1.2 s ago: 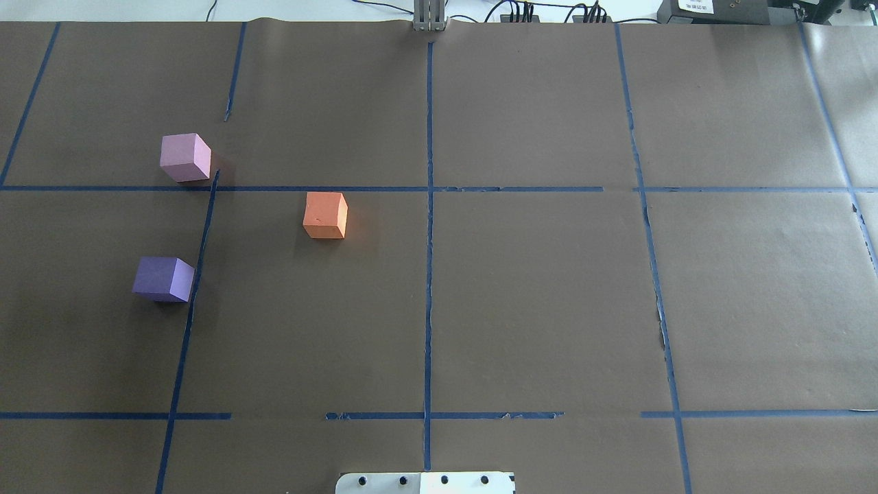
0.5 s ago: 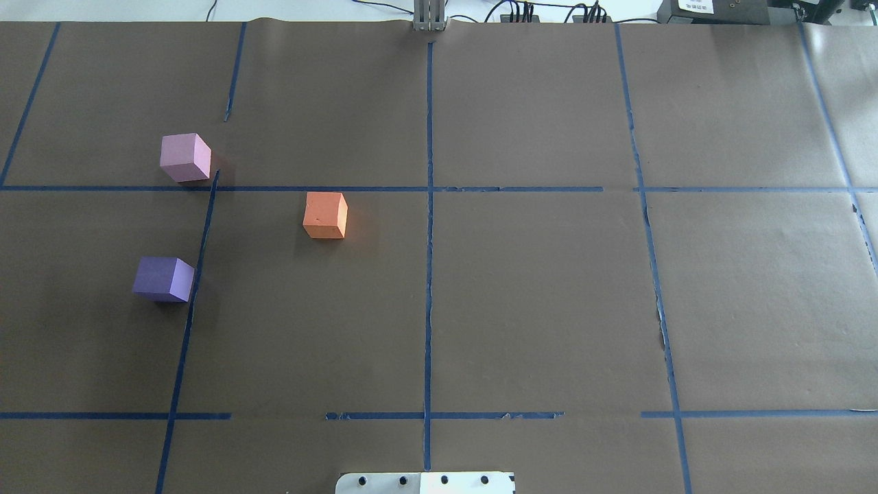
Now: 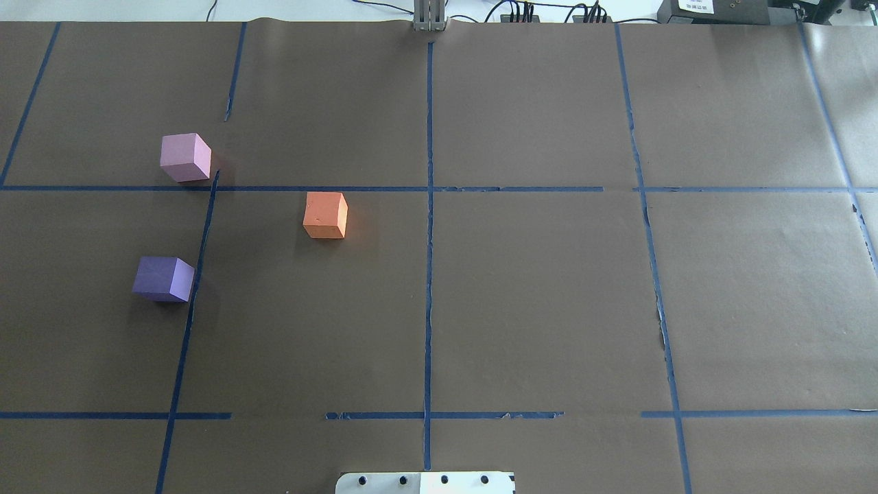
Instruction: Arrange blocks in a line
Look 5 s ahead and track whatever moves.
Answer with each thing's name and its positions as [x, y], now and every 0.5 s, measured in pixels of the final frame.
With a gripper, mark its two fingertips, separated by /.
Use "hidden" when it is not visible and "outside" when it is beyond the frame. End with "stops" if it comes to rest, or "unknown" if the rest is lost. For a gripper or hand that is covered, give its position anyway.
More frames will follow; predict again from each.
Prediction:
orange block: [325, 215] [325, 215] [325, 215] [325, 215] [314, 213] [303, 210] [263, 199] [204, 202] [181, 208] stops
robot's left gripper: outside [143, 132]/[192, 139] [275, 184]/[325, 185] [292, 201]/[341, 202] [298, 219]/[346, 222] [307, 222]/[338, 223] [235, 201]/[264, 203] [173, 208]/[202, 211] [163, 214]/[197, 218] [135, 186]/[186, 190] [6, 116]/[65, 130]

